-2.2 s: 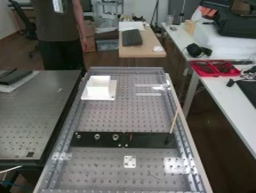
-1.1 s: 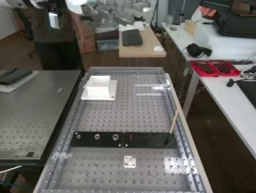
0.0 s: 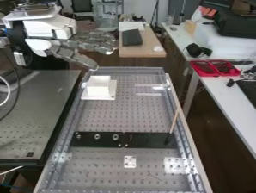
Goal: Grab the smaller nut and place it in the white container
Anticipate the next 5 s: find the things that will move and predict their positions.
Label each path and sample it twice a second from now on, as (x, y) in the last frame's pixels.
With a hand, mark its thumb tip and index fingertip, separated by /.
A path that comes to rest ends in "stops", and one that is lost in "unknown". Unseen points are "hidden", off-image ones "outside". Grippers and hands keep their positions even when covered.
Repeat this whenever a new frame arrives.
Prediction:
five-fingered robot hand: (96, 68)/(111, 51) (90, 88)/(105, 72) (89, 111)/(104, 96) (90, 127)/(104, 113) (89, 138)/(102, 124) (88, 149)/(101, 136) (88, 153)/(100, 140) (87, 157)/(100, 144) (87, 158)/(101, 145) (89, 157)/(102, 143) (89, 157)/(103, 143)
human hand, in black glove on the left: outside (35, 20)/(40, 14) (36, 26)/(42, 20) (37, 33)/(43, 28) (37, 39)/(42, 34) (38, 45)/(42, 41) (38, 47)/(43, 43) (38, 50)/(44, 45) (39, 51)/(46, 46) stops
human hand, bare on the right: outside (53, 45)/(56, 50) (54, 50)/(59, 54) (54, 54)/(60, 57) stops

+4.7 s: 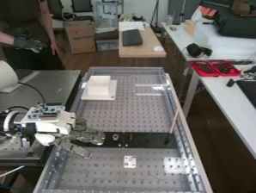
five-fingered robot hand: (89, 156)/(102, 143) (89, 157)/(103, 144) (90, 157)/(103, 144) (90, 158)/(103, 145) (90, 159)/(104, 146) (91, 159)/(104, 145) (92, 158)/(104, 145) (92, 157)/(105, 144) (93, 156)/(105, 143) (94, 154)/(106, 142) (96, 145)/(107, 131)
human hand, in black glove on the left: (39, 52)/(46, 47) (39, 52)/(46, 47) (39, 53)/(46, 47) (39, 53)/(47, 48) (40, 53)/(47, 48) (40, 53)/(47, 48) (40, 53)/(47, 48) (40, 52)/(48, 48) (40, 52)/(48, 47) (40, 51)/(48, 46) (41, 42)/(48, 36)

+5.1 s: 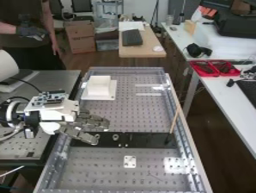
five-fingered robot hand: (96, 143)/(108, 128) (111, 98)/(118, 86) (119, 76)/(124, 66) (120, 72)/(125, 64) (119, 74)/(125, 66) (120, 78)/(125, 70) (128, 71)/(135, 61) (138, 66)/(154, 51) (140, 67)/(158, 51) (146, 65)/(164, 49) (148, 63)/(165, 47)
human hand, in black glove on the left: (42, 40)/(48, 34) (50, 24)/(59, 20) (59, 23)/(69, 20) (62, 23)/(72, 20) (63, 23)/(73, 20) (61, 21)/(72, 18) (58, 10)/(66, 5) outside outside outside outside
human hand, bare on the right: (55, 55)/(60, 56) (56, 54)/(62, 55) (58, 53)/(63, 53) (60, 52)/(64, 52) (62, 51)/(66, 51) (63, 51)/(66, 50) (77, 35)/(82, 36) outside outside outside outside

